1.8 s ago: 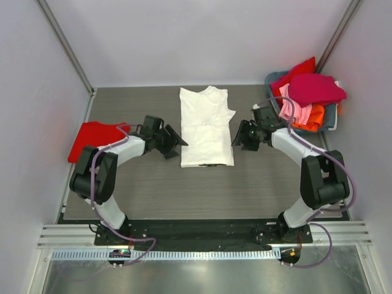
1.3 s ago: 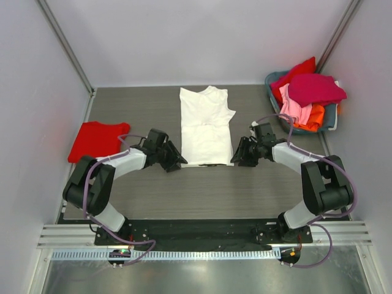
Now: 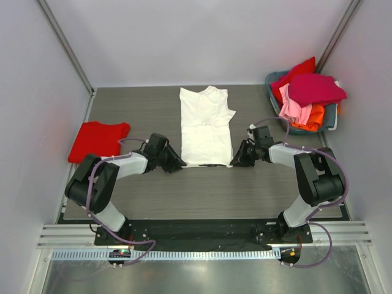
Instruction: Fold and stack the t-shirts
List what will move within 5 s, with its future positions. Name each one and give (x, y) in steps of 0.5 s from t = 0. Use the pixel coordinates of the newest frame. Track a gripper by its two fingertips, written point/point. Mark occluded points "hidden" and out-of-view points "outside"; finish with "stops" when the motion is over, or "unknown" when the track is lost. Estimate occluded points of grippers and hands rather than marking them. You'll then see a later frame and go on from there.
white t-shirt with black print: (206, 127) (208, 129) (209, 141) (210, 144) (209, 140) (209, 137) (208, 130) (208, 128) stops
robot's left gripper: (182, 167)/(185, 164) (184, 167)/(184, 167) (186, 175)/(186, 175) (185, 169)/(185, 169) (182, 144)/(182, 144) (183, 122)/(183, 122) (185, 108)/(185, 108) (180, 115)/(187, 106) (179, 118)/(186, 110) (179, 120)/(185, 113) (182, 114)/(184, 112)
robot's right gripper: (231, 164)/(231, 164) (233, 165)/(233, 165) (240, 172)/(240, 172) (242, 160)/(242, 160) (238, 139)/(238, 139) (234, 120)/(234, 120) (230, 110)/(230, 110) (227, 110)/(235, 114) (225, 112)/(235, 116) (225, 111)/(232, 115) (231, 113)/(232, 113)

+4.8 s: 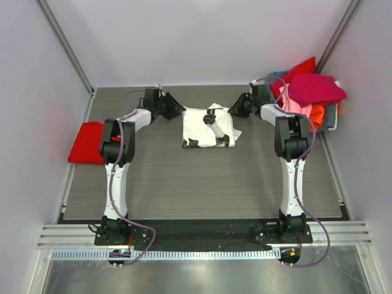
folded red t-shirt: (98, 143) (98, 143) (98, 143) (98, 143) (98, 143) (98, 143) (98, 143) (98, 143) (98, 143) (114, 139) (135, 135)
robot's left gripper: (181, 114)/(185, 109) (181, 114)/(185, 110) (154, 125)/(163, 120) (122, 143)/(128, 142) (116, 146)/(123, 147) (121, 141)/(131, 142) (112, 144)/(123, 144) (117, 145)/(121, 145) (119, 147)/(120, 147) (137, 142)/(137, 142) (155, 134)/(168, 130)

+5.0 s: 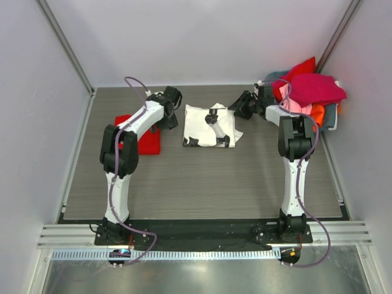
white t-shirt with black print: (209, 127) (209, 127) (209, 127) (209, 126) (209, 125) (209, 125) (206, 129) (197, 128) (174, 128) (145, 142) (134, 142)
robot's left gripper: (155, 133)/(169, 128) (173, 113)/(190, 105) (182, 116)/(194, 109) (188, 114)/(193, 110) (187, 112)/(192, 107) (186, 111)/(188, 108) (189, 108)/(189, 108) (182, 103)/(182, 103) (145, 106)/(145, 106) (111, 129)/(111, 129) (95, 128)/(95, 128)
robot's right gripper: (229, 110)/(235, 115) (230, 109)/(236, 115) (230, 111)/(235, 115) (230, 111)/(234, 114) (228, 111)/(230, 112) (228, 112)/(229, 112) (229, 112)/(229, 112) (223, 119)/(223, 119) (203, 124)/(204, 124) (173, 130)/(173, 130) (155, 127)/(156, 127)

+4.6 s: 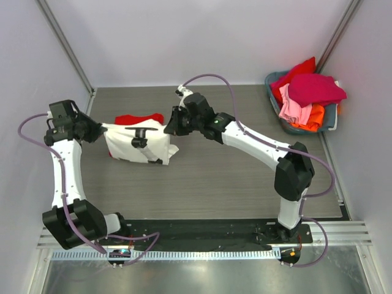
white t-shirt with black print: (138, 143) (132, 141) (130, 139) (131, 137) (133, 133) (137, 132) (141, 129) stops
robot's left gripper: (105, 129)/(105, 129) (95, 128)/(96, 128) (96, 126)/(96, 126) (97, 121)/(97, 121) (101, 118)/(101, 118) (108, 114)/(108, 114) (109, 117)/(114, 100) (110, 125)/(119, 108) (134, 132)/(148, 119) (136, 164)/(152, 157) (134, 168)/(150, 163)
robot's right gripper: (167, 130)/(167, 130) (155, 126)/(156, 126) (153, 120)/(154, 120) (155, 114)/(156, 114) (156, 112)/(157, 112) (160, 110)/(161, 110) (164, 102)/(176, 107) (174, 119)/(186, 123) (196, 139)/(209, 140) (239, 159)/(257, 160) (245, 165)/(262, 167)

